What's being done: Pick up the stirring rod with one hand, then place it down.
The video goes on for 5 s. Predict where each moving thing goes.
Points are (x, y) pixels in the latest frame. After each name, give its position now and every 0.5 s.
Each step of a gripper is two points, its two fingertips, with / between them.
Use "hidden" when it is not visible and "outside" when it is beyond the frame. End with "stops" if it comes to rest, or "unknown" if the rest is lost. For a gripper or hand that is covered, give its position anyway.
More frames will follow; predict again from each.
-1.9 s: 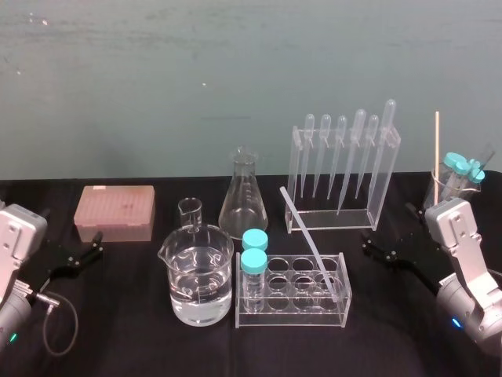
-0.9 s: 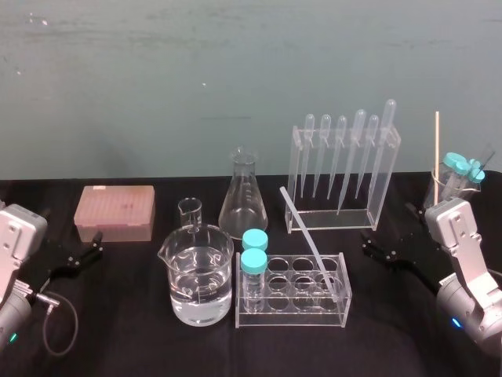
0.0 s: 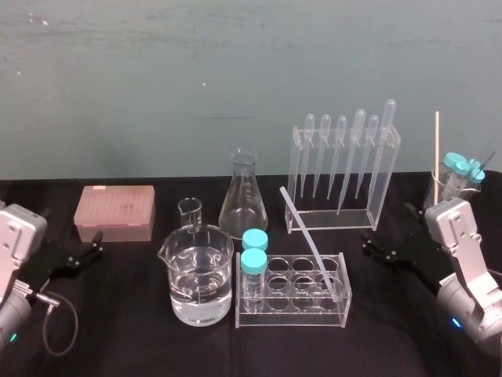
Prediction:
translucent white stirring rod: (310, 243) (310, 243) (310, 243) (310, 243) (310, 243) (310, 243) (311, 243) (313, 234) (318, 192) (331, 167) (342, 167)
robot's right gripper: (364, 230)/(406, 208) (370, 208)/(413, 187) (335, 151)/(384, 122) (280, 193)/(316, 166) (270, 216)/(302, 191) (271, 216)/(302, 191) (277, 209)/(296, 195) (287, 205)/(291, 202) (295, 171)/(298, 169) (321, 120)/(324, 117) (332, 131)/(336, 128)

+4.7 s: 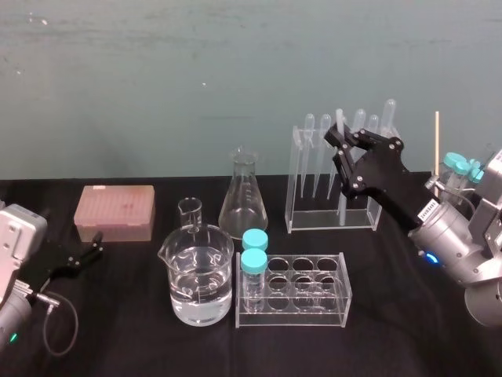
translucent white stirring rod: (342, 167) (341, 167) (340, 167) (340, 167) (340, 167) (340, 167) (344, 167) (344, 167) (342, 169) (333, 193) (320, 218)
robot's right gripper: (331, 129)/(334, 126) (332, 130)/(335, 127) (331, 129)/(335, 126) (331, 129)/(335, 126) (331, 129)/(335, 126) (331, 129)/(335, 126) (331, 129)/(335, 126) (331, 129)/(335, 126) (331, 129)/(335, 126) (317, 156)/(320, 153) (300, 183)/(303, 180)

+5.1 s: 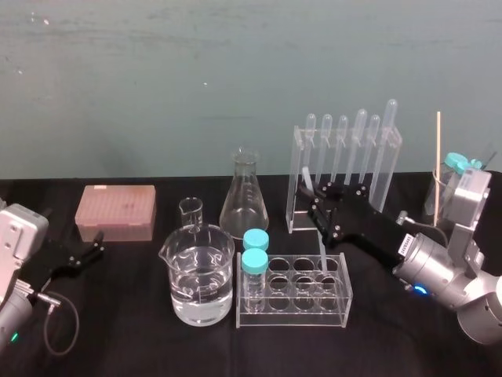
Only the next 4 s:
translucent white stirring rod: (317, 222) (315, 230) (314, 238) (312, 246) stops
robot's right gripper: (298, 187)/(301, 184) (292, 206)/(294, 203) (291, 211)/(293, 208) (288, 212)/(294, 204) (280, 219)/(297, 194) (292, 183)/(322, 148) (352, 189)/(393, 163) (353, 217)/(391, 191) (353, 215)/(392, 189)

